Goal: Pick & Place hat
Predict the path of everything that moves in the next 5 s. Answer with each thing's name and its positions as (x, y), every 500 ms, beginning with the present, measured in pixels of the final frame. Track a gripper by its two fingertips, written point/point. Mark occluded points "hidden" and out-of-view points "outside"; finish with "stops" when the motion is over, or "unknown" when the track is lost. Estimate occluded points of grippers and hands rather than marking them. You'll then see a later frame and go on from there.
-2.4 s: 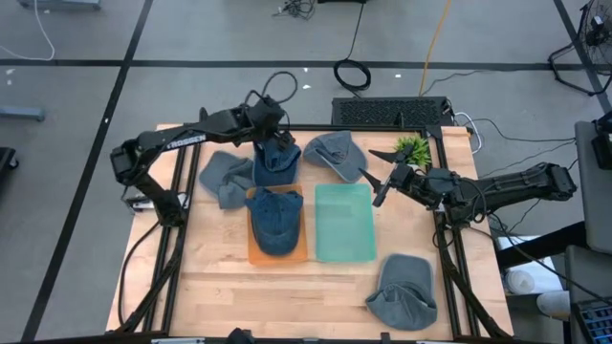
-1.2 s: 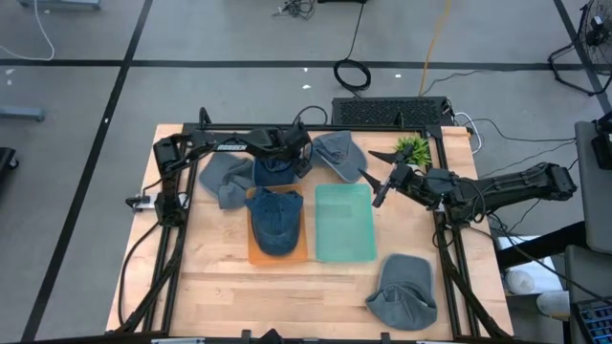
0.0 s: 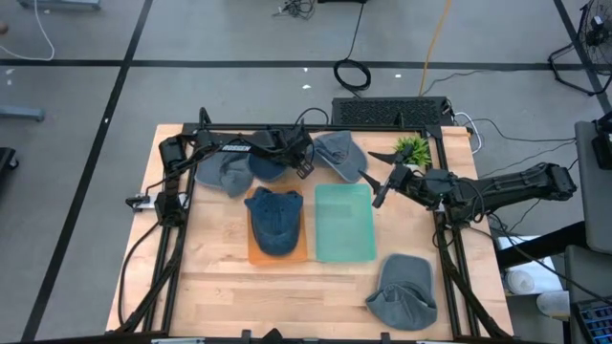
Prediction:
navy blue cap: (272, 158) (277, 159) (291, 157) (298, 152) (298, 153) (294, 163) (287, 178) (282, 188) (279, 196) (274, 203) (264, 208)
robot's left gripper: (300, 158)/(300, 159) (304, 158)/(305, 158) (309, 153)/(310, 154) (305, 159)/(305, 160) (298, 158)/(298, 159) (286, 191)/(286, 192) (273, 198)/(273, 199) (264, 210)/(264, 211) (252, 218)/(252, 218) (241, 218)/(241, 218) (221, 221)/(220, 222)
robot's right gripper: (358, 169)/(368, 153) (358, 170)/(368, 154) (359, 168)/(368, 152) (359, 168)/(368, 152) (359, 168)/(368, 152) (354, 188)/(358, 170) (353, 195)/(357, 177) (355, 194)/(358, 176) (362, 193)/(365, 176) (351, 195)/(353, 177) (330, 202)/(331, 183)

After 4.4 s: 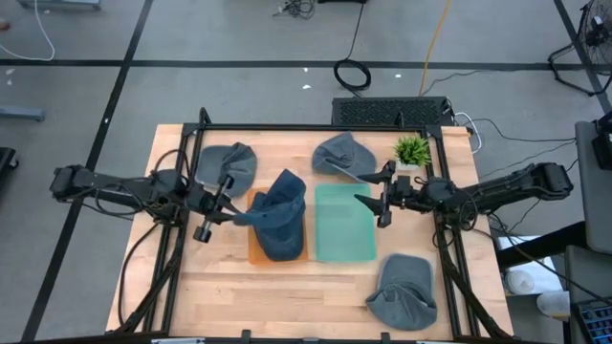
navy blue cap: (276, 202) (266, 207) (261, 213) (268, 228) (291, 236) (308, 237) (310, 235) (311, 230) (313, 225) (315, 215) (318, 206)
robot's left gripper: (244, 218)/(243, 219) (225, 220)/(224, 221) (213, 223)/(213, 224) (224, 235)/(223, 236) (247, 237)/(246, 238) (264, 233)/(263, 234) (269, 227)/(268, 228) (274, 223)/(270, 228) (284, 201)/(273, 216) (279, 178)/(265, 208) (270, 181)/(261, 209)
robot's right gripper: (354, 195)/(357, 178) (334, 202)/(335, 184) (316, 205)/(315, 186) (315, 210)/(312, 190) (320, 227)/(313, 207) (324, 235)/(316, 214) (324, 235)/(319, 225) (321, 230)/(321, 230) (326, 222)/(326, 222) (332, 221)/(332, 221) (333, 209)/(333, 209)

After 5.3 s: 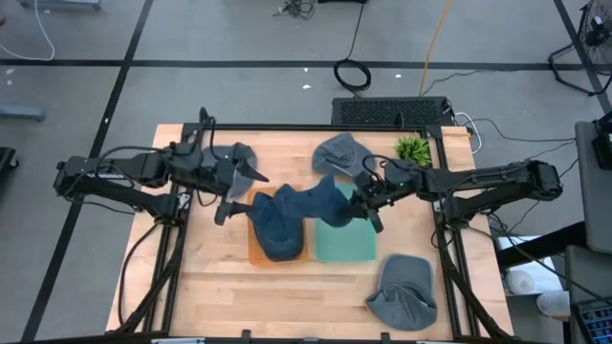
navy blue cap: (319, 201) (320, 205) (320, 205) (320, 205) (320, 205) (320, 205) (305, 201) (282, 195) (258, 189) (251, 190) (255, 197)
robot's left gripper: (269, 181)/(263, 209) (271, 180)/(266, 206) (287, 187)/(281, 212) (291, 196)/(285, 221) (290, 206)/(284, 223) (287, 212)/(286, 213) (287, 211)/(286, 213) (261, 190)/(261, 192) (235, 185)/(235, 186) (234, 184)/(233, 186) (250, 194)/(250, 195)
robot's right gripper: (337, 214)/(337, 214) (339, 219)/(339, 219) (339, 219)/(339, 219) (339, 219)/(339, 219) (339, 219)/(339, 219) (339, 219)/(339, 219) (334, 210)/(334, 209) (332, 197)/(331, 193) (332, 183)/(330, 168) (333, 150)/(341, 133) (335, 144)/(344, 127)

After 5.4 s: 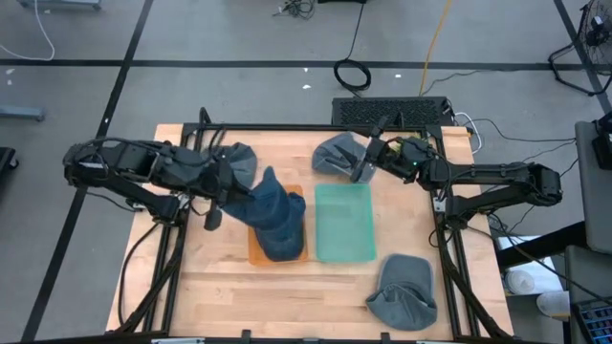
navy blue cap: (258, 202) (262, 204) (264, 208) (267, 216) (272, 223) (274, 226) stops
robot's left gripper: (256, 196)/(255, 198) (262, 202)/(262, 203) (263, 208)/(263, 209) (268, 210)/(268, 212) (267, 224)/(267, 225) (275, 234)/(275, 235) (278, 235)/(278, 236) (281, 223)/(281, 225) (281, 214)/(281, 215) (284, 213)/(284, 216) (280, 210)/(281, 226)

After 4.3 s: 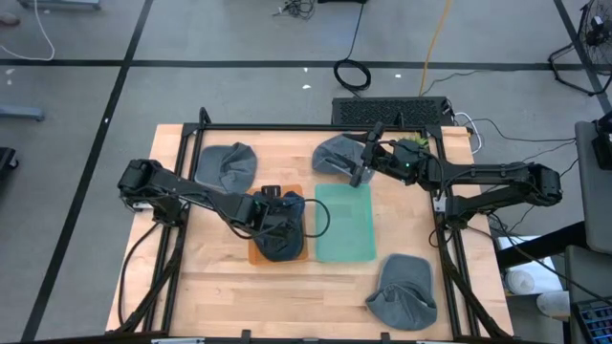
robot's left gripper: (285, 214)/(285, 215) (280, 206)/(282, 218) (279, 226)/(278, 241) (289, 219)/(289, 220) (293, 219)/(293, 220) (291, 226)/(291, 226) (286, 214)/(286, 228) (277, 210)/(275, 229) (259, 204)/(257, 223) (251, 195)/(251, 214) (248, 191)/(249, 210)
robot's right gripper: (335, 152)/(342, 135) (335, 152)/(342, 135) (335, 152)/(342, 135) (335, 153)/(342, 136) (336, 158)/(344, 142) (336, 158)/(344, 142) (336, 157)/(344, 141) (334, 176)/(339, 157) (334, 215)/(333, 188) (336, 201)/(344, 176) (338, 165)/(351, 141)

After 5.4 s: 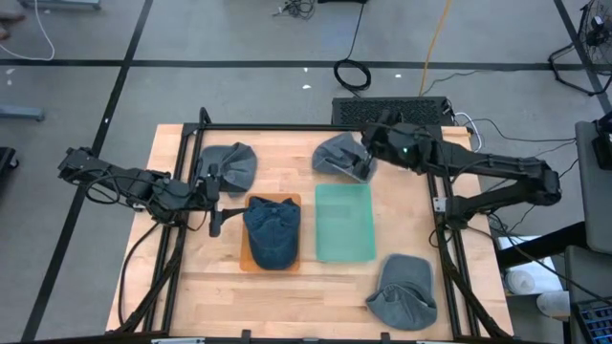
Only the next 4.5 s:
gray cap: (344, 158) (344, 158) (344, 158) (344, 158) (344, 158) (344, 158) (341, 152) (337, 143) (332, 150) (334, 161)
robot's right gripper: (341, 148)/(353, 125) (339, 142)/(351, 124) (334, 161)/(345, 145) (334, 174)/(344, 158) (341, 178)/(348, 165) (344, 172)/(345, 170) (345, 168)/(345, 168) (352, 155)/(352, 155) (353, 160)/(353, 160) (359, 174)/(359, 174)

